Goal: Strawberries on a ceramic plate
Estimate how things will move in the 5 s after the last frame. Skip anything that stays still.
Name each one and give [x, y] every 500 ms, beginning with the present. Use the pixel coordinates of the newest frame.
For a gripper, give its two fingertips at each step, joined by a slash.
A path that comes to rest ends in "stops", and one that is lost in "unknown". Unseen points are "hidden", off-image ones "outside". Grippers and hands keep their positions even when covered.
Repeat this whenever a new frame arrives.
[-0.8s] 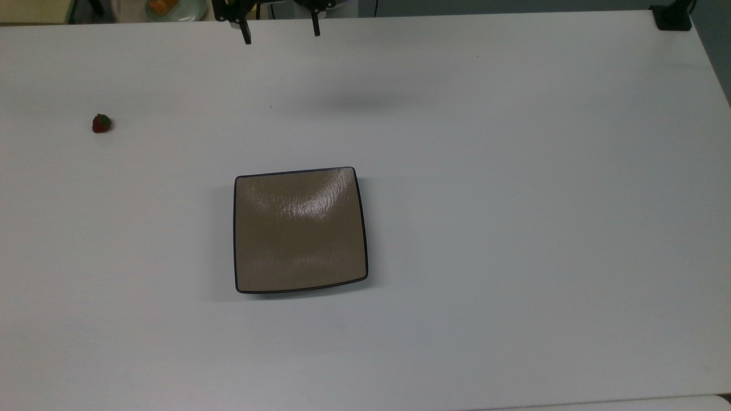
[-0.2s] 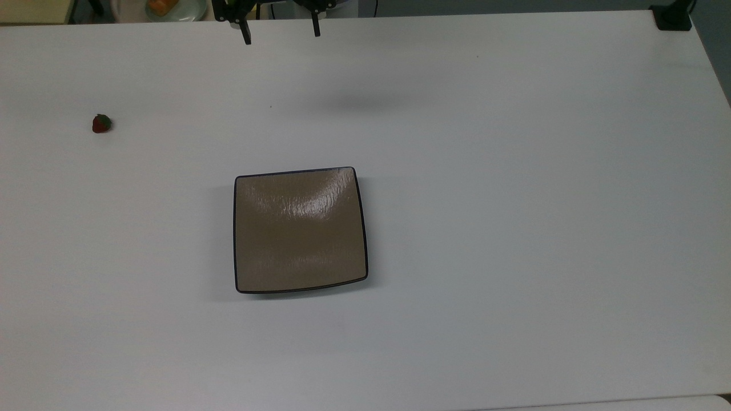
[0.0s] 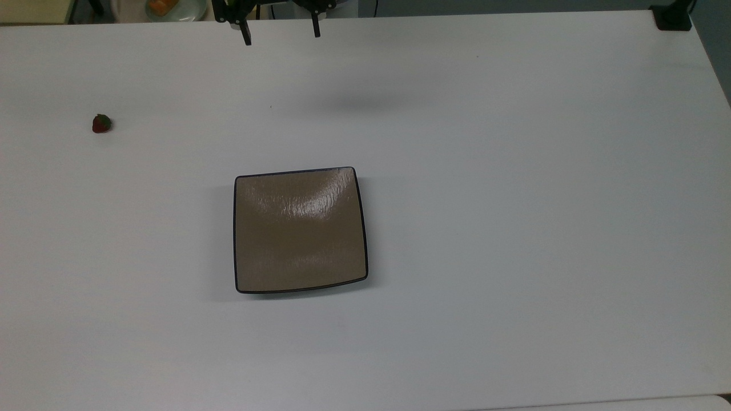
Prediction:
red strawberry: [102, 123] [102, 123] [102, 123] [102, 123] [102, 123] [102, 123] [102, 123] [102, 123] [102, 123] [100, 116] [113, 94]
gripper: [251, 42]/[314, 34] [225, 50]/[284, 29] [165, 47]/[220, 20] [101, 65]/[157, 45] [67, 90]/[121, 75] [69, 116]/[120, 102] [75, 126]/[123, 111] [83, 131]/[119, 118] [95, 129]/[112, 123] [93, 130]/[111, 123] [89, 94]/[108, 86]

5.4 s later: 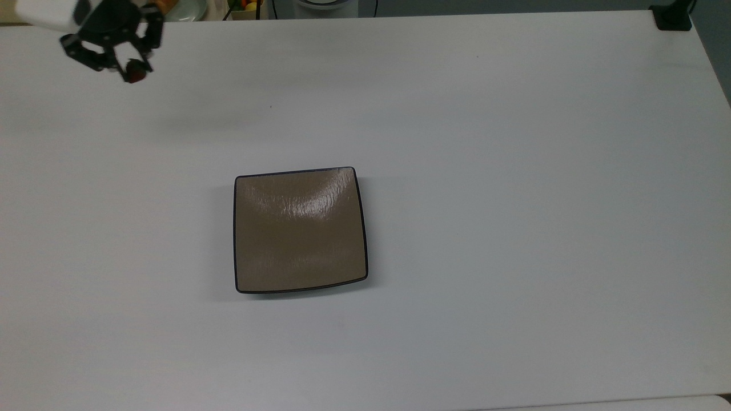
red strawberry: [135, 71] [223, 94] [256, 153] [286, 199] [307, 225] [314, 241] stops
gripper: [126, 79]/[147, 71] [219, 100]/[241, 93] [248, 160]/[269, 155] [280, 206]/[300, 200] [301, 232]/[320, 226] [305, 246]/[333, 237] [286, 221]/[340, 204] [241, 86]/[302, 71] [256, 24]/[321, 23] [263, 11]/[329, 12] [265, 11]/[330, 14]

